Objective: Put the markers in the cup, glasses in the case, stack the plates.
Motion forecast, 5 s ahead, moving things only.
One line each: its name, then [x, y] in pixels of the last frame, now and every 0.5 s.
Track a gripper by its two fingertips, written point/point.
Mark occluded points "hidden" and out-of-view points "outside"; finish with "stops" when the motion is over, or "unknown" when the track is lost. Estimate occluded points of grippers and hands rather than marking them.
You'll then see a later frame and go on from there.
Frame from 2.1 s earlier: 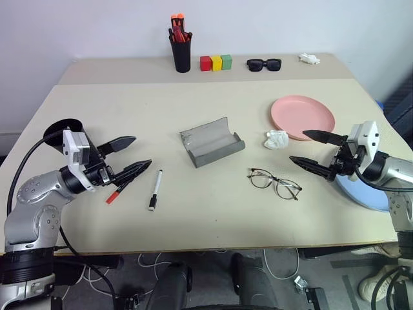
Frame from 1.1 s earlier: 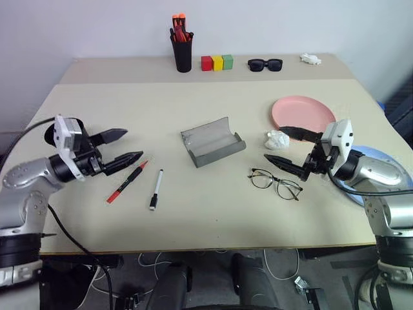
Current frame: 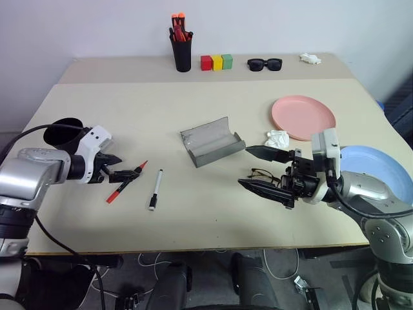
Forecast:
red and black marker: [127, 183] [127, 158] [128, 127] [112, 96] [27, 63] [35, 88] hidden hidden [69, 137] [74, 136] [74, 136]
white marker with black cap: [156, 191] [156, 191] [156, 191] [156, 191] [156, 191] [156, 191] [156, 191] [156, 191] [156, 191] [156, 191] [162, 185]
left gripper: [123, 161]/[140, 174] [128, 141]/[141, 151] [130, 116]/[137, 122] [114, 89]/[117, 92] [25, 55]/[30, 57] [31, 81]/[37, 83] [71, 91]/[85, 97] [116, 98]/[140, 108] [148, 152]/[174, 160] [148, 196]/[174, 203] [157, 199]/[170, 201]
right gripper: [245, 149]/[237, 180] [246, 147]/[238, 178] [248, 144]/[239, 175] [248, 141]/[239, 172] [243, 137]/[236, 169] stops

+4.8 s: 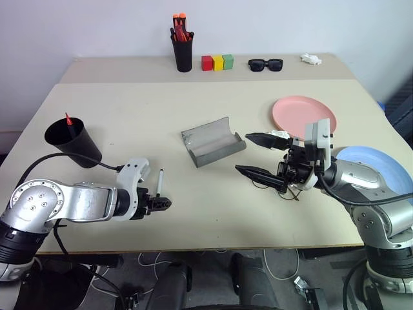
white marker with black cap: [158, 190] [169, 179] [150, 137] [62, 89] [25, 83] [25, 92] hidden hidden hidden hidden hidden
gray glasses case: [212, 143] [212, 143] [212, 143] [212, 143] [212, 143] [212, 143] [212, 143] [212, 143] [212, 143] [212, 144] [195, 154]
left gripper: [154, 201]/[172, 203] [163, 197]/[166, 198] [146, 158]/[150, 160] [75, 118]/[80, 120] [46, 111]/[51, 112] [64, 115]/[73, 117] [107, 107]/[126, 111] [176, 108]/[198, 118] [207, 136]/[222, 147] [218, 153]/[225, 158] [195, 164]/[198, 169]
right gripper: [245, 136]/[235, 166] [246, 134]/[235, 165] [245, 132]/[234, 163] [244, 133]/[234, 164] [243, 132]/[234, 164] [244, 130]/[235, 162] [249, 127]/[237, 157] [258, 125]/[244, 152] [271, 138]/[256, 163] [277, 138]/[261, 163] [275, 135]/[259, 160]

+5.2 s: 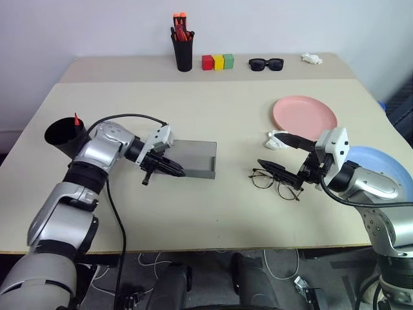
gray glasses case: [187, 159] [199, 158] [201, 158] [202, 158] [201, 158] [200, 158] [198, 158] [198, 158] [197, 158] [197, 160] [199, 162]
thin-framed eyeglasses: [275, 183] [275, 183] [276, 184] [279, 184] [281, 183] [283, 181] [261, 159] [201, 123] [197, 155] [199, 163] [199, 169]
left gripper: [183, 169]/[186, 174] [195, 154]/[198, 166] [189, 132]/[191, 157] [177, 130]/[179, 160] [175, 131]/[178, 162] [174, 133]/[177, 164] [162, 129]/[168, 157] [153, 144]/[159, 170] [149, 144]/[157, 170] [148, 143]/[156, 169] [151, 132]/[161, 157]
right gripper: [274, 134]/[257, 160] [279, 141]/[264, 166] [286, 154]/[273, 179] [282, 162]/[272, 183] [282, 167]/[276, 180] [283, 172]/[279, 177] [262, 153]/[260, 156] [205, 117]/[203, 120] [199, 150]/[197, 153] [199, 159]/[197, 162] [205, 132]/[192, 160]

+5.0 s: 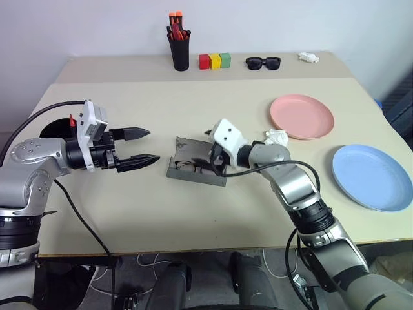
gray glasses case: [199, 162] [199, 162] [200, 163] [203, 168] [205, 179] [205, 181] [205, 181] [205, 181] [205, 182] [202, 182] [201, 182]
thin-framed eyeglasses: [199, 169] [199, 169] [200, 170] [203, 172] [205, 177] hidden hidden hidden hidden hidden hidden
blue plate: [374, 178] [374, 178] [374, 178] [374, 178] [374, 178] [374, 178] [374, 178] [375, 170] [366, 130] [311, 98] [298, 112]
left gripper: [151, 132]/[161, 157] [161, 119]/[168, 130] [176, 123]/[179, 125] [188, 138]/[191, 140] [190, 152]/[194, 155] [196, 129]/[201, 137] [197, 103]/[204, 126] [196, 102]/[202, 126] [192, 98]/[201, 122] [188, 101]/[197, 123] [187, 102]/[197, 124]
right gripper: [205, 132]/[192, 160] [232, 126]/[217, 154] [245, 131]/[230, 162] [245, 127]/[228, 158] [247, 125]/[230, 154] [270, 124]/[250, 148] [334, 152]/[316, 163] [339, 156]/[333, 166] [337, 124]/[332, 130] [294, 100]/[286, 105] [298, 107]/[274, 115]

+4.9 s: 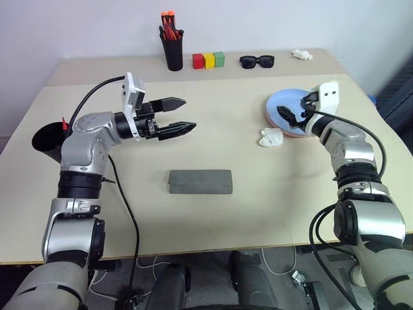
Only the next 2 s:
crumpled white tissue: [271, 138] [271, 138] [273, 126] [279, 111] [286, 114]
right gripper: [302, 100]/[277, 107] [280, 135]/[259, 145] [280, 127]/[264, 133] [291, 109]/[276, 114] [301, 101]/[283, 109]

